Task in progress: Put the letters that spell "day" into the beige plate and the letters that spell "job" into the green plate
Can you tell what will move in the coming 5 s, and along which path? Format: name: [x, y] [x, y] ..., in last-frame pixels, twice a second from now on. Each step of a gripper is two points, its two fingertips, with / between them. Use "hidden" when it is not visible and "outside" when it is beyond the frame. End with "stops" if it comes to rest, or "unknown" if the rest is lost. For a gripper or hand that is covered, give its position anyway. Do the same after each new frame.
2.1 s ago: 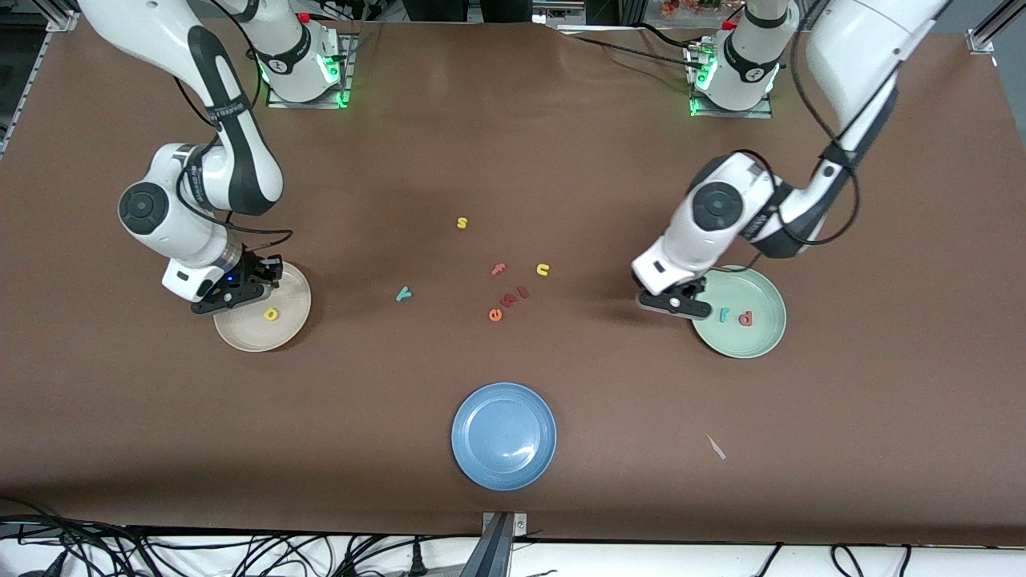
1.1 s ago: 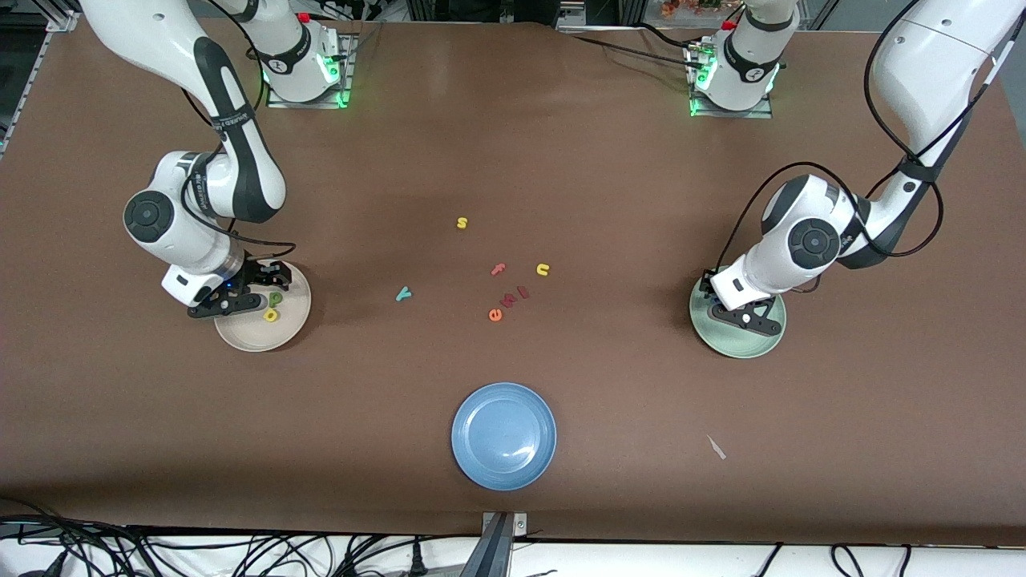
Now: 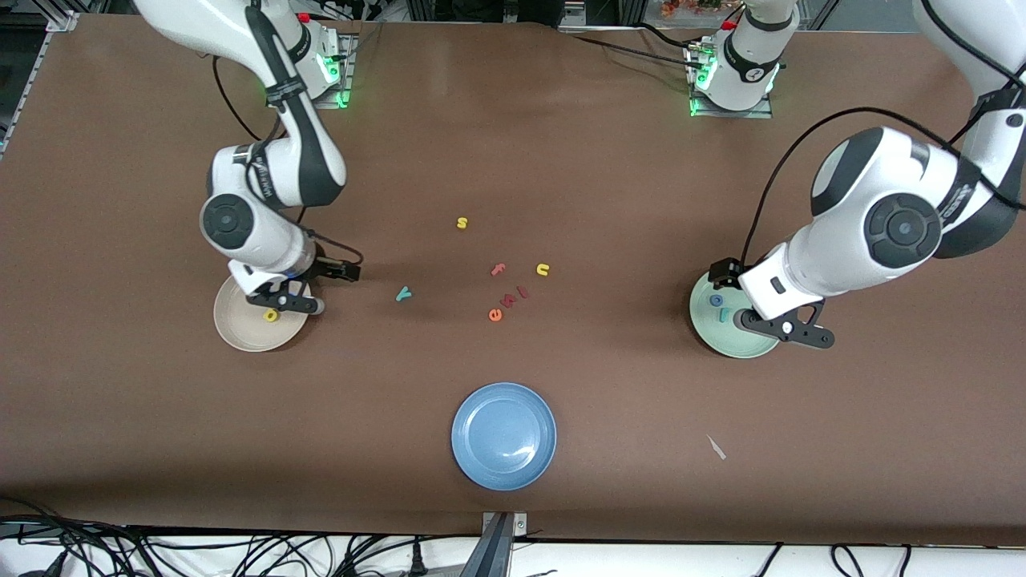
robot's left gripper: [719, 282]/[770, 296] [734, 264]/[792, 281] [767, 240]/[831, 251] [813, 223]/[880, 225] [799, 217]/[861, 222] [806, 211]/[869, 218] [814, 211]/[877, 219] [823, 214]/[887, 221] stops
robot's right gripper: [308, 271]/[350, 277] [358, 253]/[394, 275] [372, 267]/[404, 293] [381, 278]/[410, 305] [387, 277]/[414, 304] [388, 279]/[412, 303] [393, 280]/[414, 301] [396, 283]/[412, 299] stops

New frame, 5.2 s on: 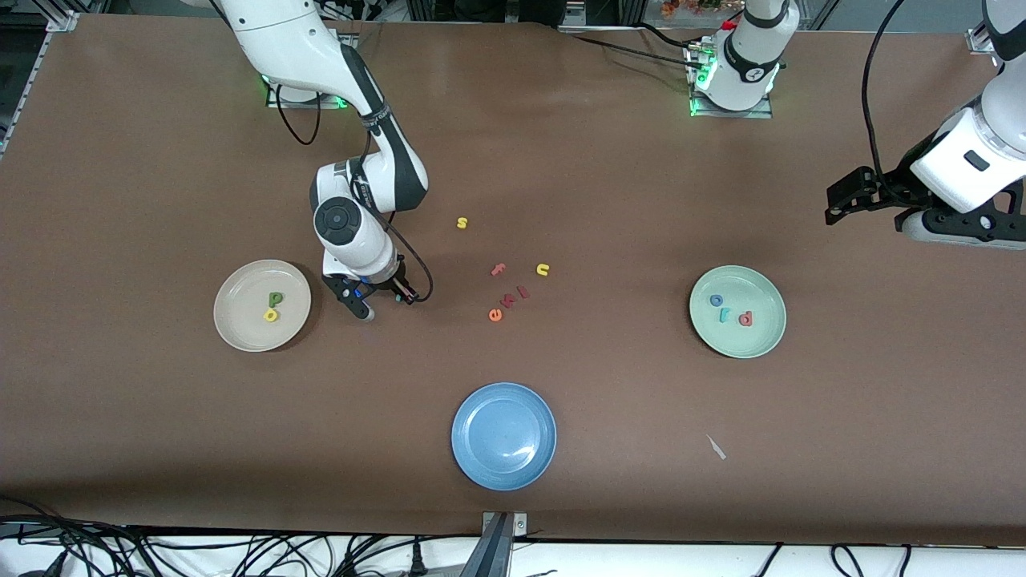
robot's right gripper: [400, 288]/[408, 296] [401, 289]/[409, 296] [406, 285]/[415, 292] [361, 284]/[372, 288] [313, 290]/[326, 291] [282, 295]/[295, 294] [267, 301]/[280, 299] [260, 300]/[283, 297] [252, 294]/[297, 290] [274, 277]/[320, 276] [274, 261]/[321, 259]

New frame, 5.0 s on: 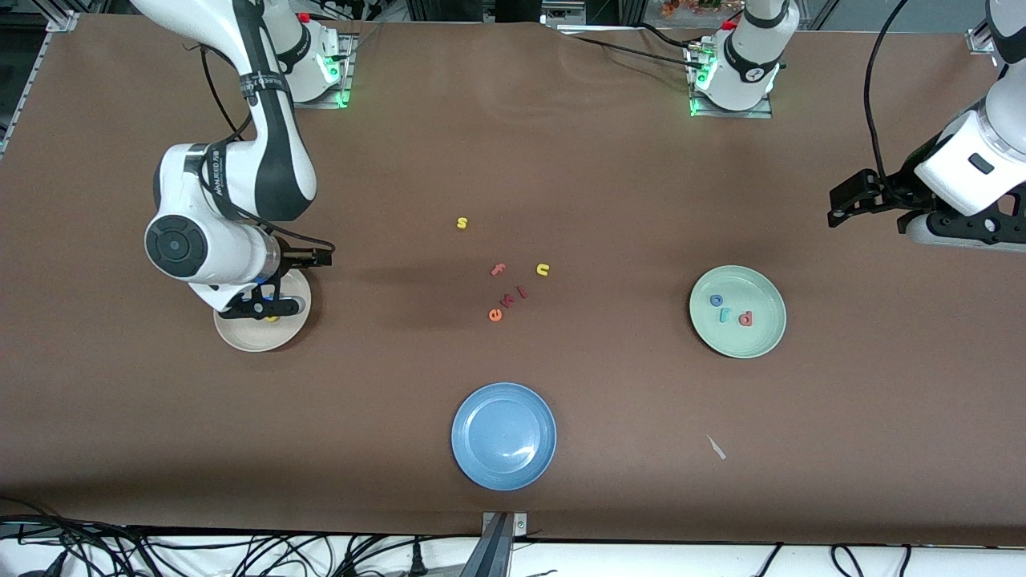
robot's right gripper: [274, 262]/[321, 260] [275, 261]/[322, 258] [249, 267]/[296, 262] [204, 264]/[255, 260] [173, 258]/[228, 255] [128, 235]/[187, 235] [101, 211]/[163, 213] [91, 201]/[154, 202] [100, 178]/[162, 180] stops

